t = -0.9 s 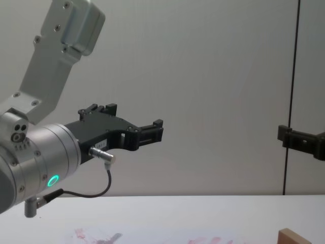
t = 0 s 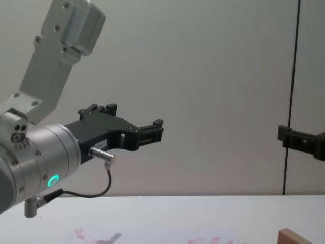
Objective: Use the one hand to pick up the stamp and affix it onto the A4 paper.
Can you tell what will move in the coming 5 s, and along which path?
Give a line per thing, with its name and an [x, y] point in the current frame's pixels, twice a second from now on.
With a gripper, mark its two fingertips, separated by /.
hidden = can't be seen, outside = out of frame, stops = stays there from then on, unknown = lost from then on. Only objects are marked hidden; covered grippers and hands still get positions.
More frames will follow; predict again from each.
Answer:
right gripper: [281, 133]/[324, 121] [281, 133]/[324, 121] [283, 133]/[324, 121] [304, 139]/[324, 127] [309, 169]/[324, 156] [309, 204]/[324, 191] [300, 227]/[324, 213] [286, 242]/[324, 229] [281, 243]/[317, 232] [278, 243]/[307, 236] [284, 242]/[302, 236]

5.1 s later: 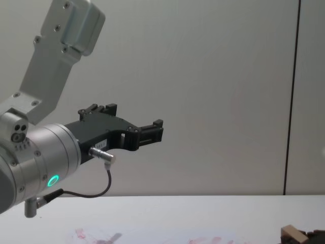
wooden stamp: [294, 237] [274, 209] [240, 207] [227, 229] [219, 242] [217, 243] [223, 230] [256, 177] [287, 196] [298, 214] [298, 229]
right gripper: [284, 242]/[302, 236] [264, 208]/[282, 204] [231, 206]/[248, 203] [218, 230]/[236, 229] [211, 243]/[228, 243] [209, 243]/[227, 243] [215, 231]/[233, 226] [246, 174]/[264, 171] [278, 193]/[296, 190] [288, 213]/[307, 209] [288, 230]/[307, 226]

